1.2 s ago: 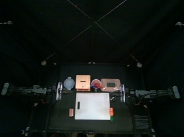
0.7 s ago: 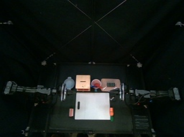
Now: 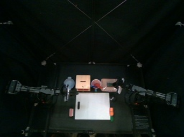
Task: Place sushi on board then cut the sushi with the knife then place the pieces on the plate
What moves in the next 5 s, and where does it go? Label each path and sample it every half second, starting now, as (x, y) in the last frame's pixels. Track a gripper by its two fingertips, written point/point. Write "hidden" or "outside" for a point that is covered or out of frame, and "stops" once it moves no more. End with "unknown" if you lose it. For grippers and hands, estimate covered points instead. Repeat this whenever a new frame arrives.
dark green sushi roll: (111, 85) (111, 85) (111, 85) (111, 85) (111, 85) (111, 85) (110, 86) (109, 88) (106, 95) (103, 100) (99, 102)
robot's right gripper: (111, 86)/(111, 84) (110, 87)/(112, 81) (110, 86)/(111, 80) (110, 87)/(111, 81) (109, 87)/(110, 81) (109, 87)/(109, 82) (108, 87)/(109, 83) (106, 90)/(108, 86) (105, 97)/(108, 94) (100, 103)/(104, 100) (94, 106)/(99, 105)

